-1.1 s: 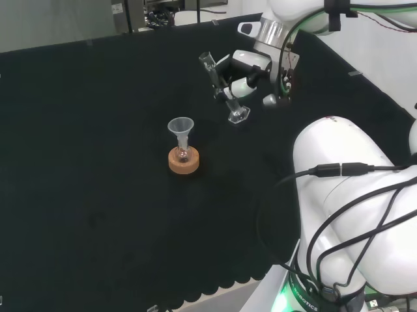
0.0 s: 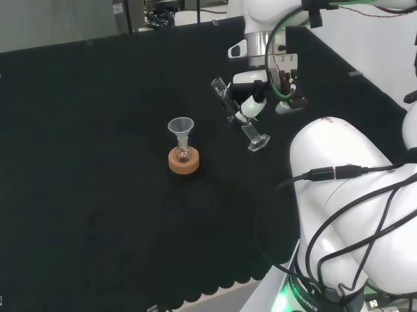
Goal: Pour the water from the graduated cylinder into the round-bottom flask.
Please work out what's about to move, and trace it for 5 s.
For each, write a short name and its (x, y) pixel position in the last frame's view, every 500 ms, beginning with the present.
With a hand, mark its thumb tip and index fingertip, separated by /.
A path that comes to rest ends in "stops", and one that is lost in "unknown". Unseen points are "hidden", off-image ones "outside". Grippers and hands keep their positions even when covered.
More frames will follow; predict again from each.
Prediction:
clear graduated cylinder: (238, 114) (232, 118) (225, 124) (224, 127) (224, 128) (226, 129) (227, 130) (228, 129) stops
white and black robot hand: (233, 122)/(228, 103) (227, 126)/(219, 109) (223, 132)/(211, 116) (222, 135)/(208, 118) (222, 137)/(208, 120) (224, 139)/(209, 121) (225, 140)/(210, 121) (226, 139)/(211, 121) (226, 138)/(211, 120) stops

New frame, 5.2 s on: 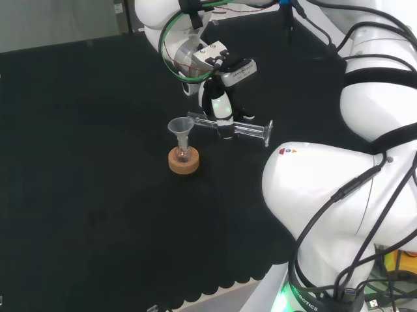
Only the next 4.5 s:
clear graduated cylinder: (229, 126) (230, 125) (231, 123) (227, 122) (220, 122) (224, 119) (225, 118) (219, 118) (210, 112) (204, 104)
white and black robot hand: (227, 136)/(212, 119) (228, 135)/(213, 118) (230, 134)/(213, 117) (226, 133)/(210, 117) (220, 132)/(203, 116) (224, 130)/(207, 114) (225, 129)/(208, 114) (218, 129)/(201, 113) (209, 122)/(194, 105) (203, 114)/(189, 96)

